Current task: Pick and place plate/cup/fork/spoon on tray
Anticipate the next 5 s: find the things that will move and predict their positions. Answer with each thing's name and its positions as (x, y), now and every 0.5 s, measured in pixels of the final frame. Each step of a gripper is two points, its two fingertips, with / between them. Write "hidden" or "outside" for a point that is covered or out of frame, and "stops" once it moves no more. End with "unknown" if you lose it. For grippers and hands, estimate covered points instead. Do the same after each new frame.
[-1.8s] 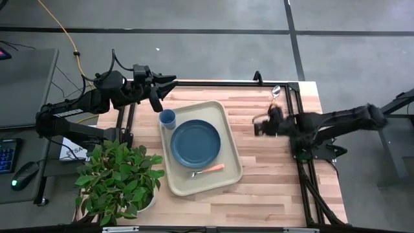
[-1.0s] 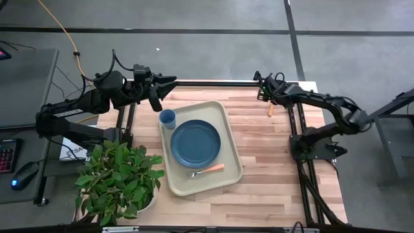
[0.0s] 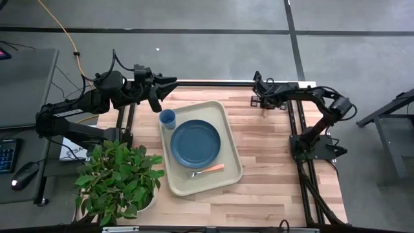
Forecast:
spoon with orange handle: (267, 102) (265, 98) (234, 103) (220, 156) (214, 170) (210, 175) (206, 180) stops
robot's right gripper: (264, 108)/(265, 108) (263, 101)/(264, 101) (239, 114)/(239, 113) (227, 159)/(227, 157) (212, 178)/(211, 176) (207, 181)/(207, 180) (212, 180)/(211, 178) (210, 181)/(210, 179) (211, 183)/(210, 180) (211, 183)/(210, 177) (232, 174)/(231, 165)

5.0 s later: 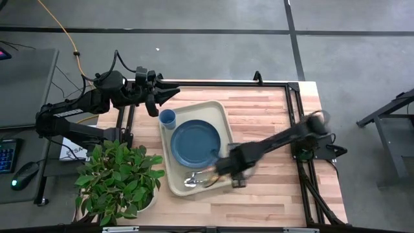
robot's left gripper: (178, 85)/(179, 89) (178, 85)/(179, 89) (179, 85)/(179, 90) (173, 96)/(173, 101) (167, 96)/(166, 101) (169, 98)/(168, 103) stops
robot's right gripper: (232, 174)/(231, 165) (243, 145)/(244, 140) (254, 111)/(254, 104) (248, 105)/(250, 98) (246, 107)/(247, 99) stops

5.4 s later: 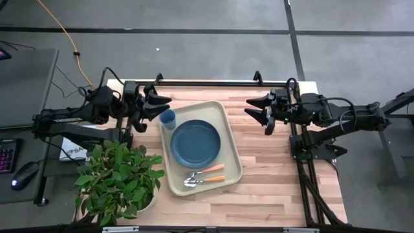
robot's left gripper: (170, 100)/(169, 105) (174, 117)/(172, 122) (163, 120)/(162, 124) (158, 130)/(158, 130) (162, 131)/(162, 131) stops
robot's right gripper: (246, 109)/(247, 102) (246, 109)/(247, 102) (245, 109)/(247, 102) (245, 109)/(247, 103) (254, 119)/(254, 117) (269, 124)/(269, 124) (263, 133)/(263, 133) (260, 138)/(260, 138) stops

